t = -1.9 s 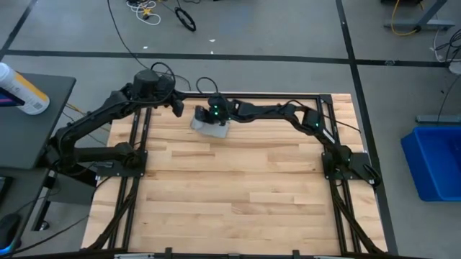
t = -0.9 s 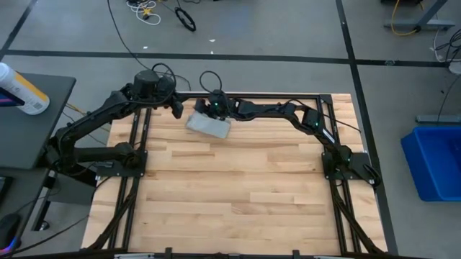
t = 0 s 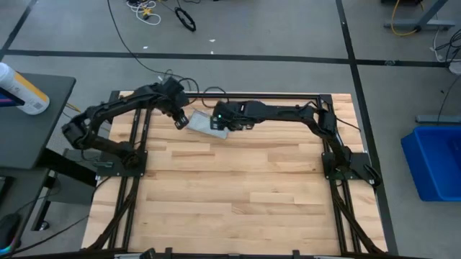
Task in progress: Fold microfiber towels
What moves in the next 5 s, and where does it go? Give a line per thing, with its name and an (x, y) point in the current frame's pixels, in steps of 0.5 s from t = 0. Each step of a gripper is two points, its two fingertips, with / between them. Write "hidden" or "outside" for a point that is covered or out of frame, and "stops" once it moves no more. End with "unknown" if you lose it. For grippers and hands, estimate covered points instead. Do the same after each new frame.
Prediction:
robot's left gripper: (184, 115)/(184, 116) (188, 119)/(188, 119) (190, 123)/(190, 123) (190, 125)/(191, 125) (192, 124)/(192, 124) (192, 124)/(192, 124) (193, 124)/(193, 124) (194, 127)/(194, 127) (196, 127)/(196, 127) (195, 129)/(195, 129) (195, 130)/(195, 130)
robot's right gripper: (220, 125)/(230, 125) (220, 137)/(229, 138) (224, 130)/(232, 133) (224, 123)/(232, 127) (218, 127)/(225, 131) (222, 132)/(230, 136) (234, 130)/(243, 132) (233, 134)/(242, 137) (228, 132)/(236, 135) (224, 131)/(233, 134) (228, 135)/(237, 138)

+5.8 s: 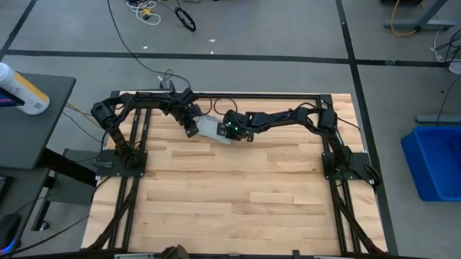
light blue-gray microfiber towel: (213, 129) (213, 131) (213, 129) (219, 130) (223, 131) (221, 130) (222, 130) (235, 132) (240, 131) (238, 129) (234, 128)
robot's left gripper: (195, 129)/(196, 129) (196, 129)/(196, 129) (197, 131)/(197, 131) (197, 132)/(198, 132) (215, 128)/(215, 128) (222, 137)/(222, 137) (223, 139)/(223, 139) (224, 133)/(224, 133) (226, 130)/(226, 130) (229, 133)/(229, 133) (231, 134)/(231, 134)
robot's right gripper: (226, 138)/(227, 139) (225, 139)/(226, 139) (218, 128)/(218, 128) (230, 137)/(230, 137) (238, 134)/(239, 134) (236, 133)/(237, 133) (231, 132)/(232, 132) (245, 134)/(245, 134) (252, 131)/(253, 132) (247, 130)/(248, 130) (235, 127)/(236, 127)

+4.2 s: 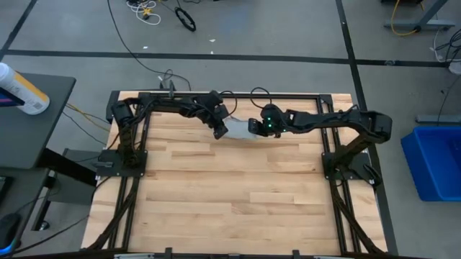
light blue-gray microfiber towel: (240, 129) (236, 129) (233, 128) (231, 128) (229, 127) (226, 127) (225, 127) (228, 127) (229, 128) (231, 130) (232, 131)
robot's left gripper: (228, 131)/(228, 131) (230, 135)/(230, 135) (231, 134)/(231, 134) (231, 133)/(231, 133) (232, 126)/(232, 126) (233, 123)/(233, 123) (222, 132)/(222, 132) (220, 134)/(220, 134) (223, 135)/(223, 135) (235, 136)/(235, 136) (238, 135)/(238, 135)
robot's right gripper: (250, 131)/(251, 131) (242, 129)/(243, 129) (232, 125)/(232, 125) (231, 124)/(232, 124) (234, 123)/(234, 123) (232, 126)/(232, 126) (237, 127)/(238, 127) (242, 129)/(242, 129) (240, 131)/(241, 131) (237, 130)/(237, 130) (237, 130)/(237, 130)

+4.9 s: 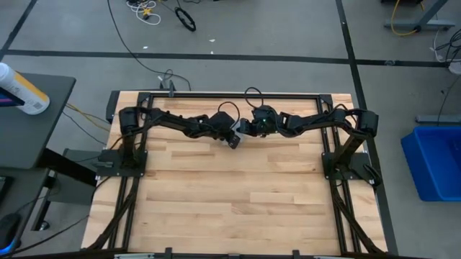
light blue-gray microfiber towel: (232, 131) (233, 130) (235, 129) (254, 131) (257, 127) (250, 125) (258, 127) (256, 125) (255, 120) (248, 117) (233, 119)
robot's left gripper: (238, 136)/(238, 136) (238, 132)/(238, 132) (235, 127)/(235, 127) (221, 125)/(221, 125) (218, 126)/(218, 126) (219, 130)/(219, 130) (219, 132)/(219, 132) (219, 135)/(219, 135) stops
robot's right gripper: (237, 130)/(238, 130) (239, 129)/(240, 129) (242, 132)/(243, 132) (258, 132)/(259, 132) (267, 123)/(268, 123) (257, 130)/(258, 130) (275, 130)/(275, 130) (262, 128)/(262, 129) (265, 124)/(265, 125) (256, 114)/(257, 114) (237, 112)/(237, 112)

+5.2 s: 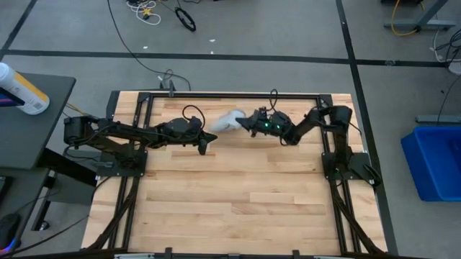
light blue-gray microfiber towel: (228, 121) (238, 143) (246, 161) (246, 161) (240, 160) (237, 159) stops
robot's left gripper: (217, 137)/(217, 137) (215, 150)/(215, 150) (221, 166)/(221, 166) (230, 166)/(230, 166) (231, 168)/(231, 168) (231, 167)/(231, 167) (236, 166)/(236, 166) (232, 165)/(232, 166) (232, 164)/(232, 164) stops
robot's right gripper: (236, 119)/(236, 120) (258, 160)/(258, 160) (260, 165)/(260, 166) (259, 166)/(260, 166) (247, 163)/(248, 163) (237, 160)/(238, 160) (236, 155)/(237, 156) (235, 156)/(239, 157) (234, 158)/(235, 158) (231, 154)/(234, 154) (232, 154)/(235, 154)

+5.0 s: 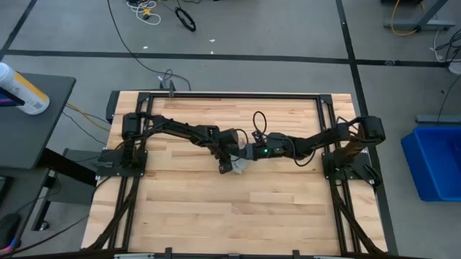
robot's left gripper: (230, 162)/(230, 163) (229, 157)/(230, 161) (231, 157)/(232, 161) (229, 156)/(231, 160) (214, 141)/(216, 145) (174, 123)/(176, 128) (149, 126)/(150, 129) (135, 126)/(136, 129) (143, 126)/(144, 131) (145, 124)/(146, 128) (146, 121)/(148, 124)
robot's right gripper: (232, 154)/(235, 154) (245, 157)/(248, 157) (244, 152)/(244, 152) (236, 163)/(236, 163) (233, 160)/(234, 160) (243, 132)/(243, 131) (269, 114)/(268, 113) (274, 136)/(272, 132) (311, 137)/(308, 128) (296, 153)/(294, 147) (291, 162)/(289, 154)

